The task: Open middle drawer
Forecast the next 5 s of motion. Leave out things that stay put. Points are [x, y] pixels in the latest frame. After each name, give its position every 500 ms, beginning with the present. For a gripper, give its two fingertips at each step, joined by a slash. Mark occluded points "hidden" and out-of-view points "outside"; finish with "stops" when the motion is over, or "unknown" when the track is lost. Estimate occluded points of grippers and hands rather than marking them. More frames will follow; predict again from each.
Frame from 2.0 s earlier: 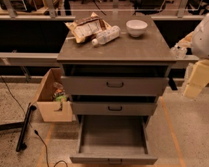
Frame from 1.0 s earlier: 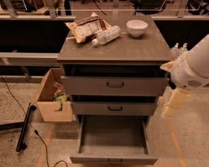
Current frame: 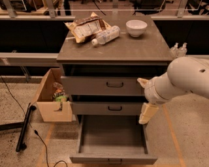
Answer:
robot gripper: [137, 80]/[141, 123] [139, 84]/[141, 126] [146, 92]/[144, 132] [147, 94]/[145, 131] [148, 96]/[146, 130] [147, 98]/[146, 130] [144, 100]/[145, 130] [142, 100]/[143, 127] [140, 99]/[141, 123] [139, 103]/[139, 116] [139, 108]/[139, 114]

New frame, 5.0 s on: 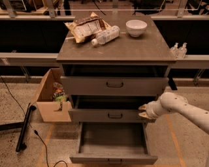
gray drawer with black handle: [114, 109] [114, 113] [114, 113] [114, 114] stops
robot gripper: [139, 108]/[139, 114] [139, 116]/[139, 120] [139, 119]/[139, 122] [141, 124]/[142, 127] [142, 125]/[142, 128] [142, 119]/[142, 122] [142, 110]/[142, 112] [140, 107]/[140, 109] [139, 107]/[139, 109] [138, 111]/[138, 113] [136, 116]/[138, 118]

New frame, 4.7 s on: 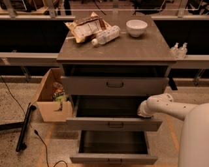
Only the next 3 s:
gray drawer with black handle: [114, 114] [114, 116] [114, 117] [115, 121] [115, 125] [115, 129] [115, 129]
robot gripper: [137, 113]/[138, 115] [136, 118]/[137, 120] [136, 122]/[138, 124] [138, 129]/[140, 131] [139, 136]/[140, 138] [142, 138]/[143, 141] [151, 132]/[152, 134]

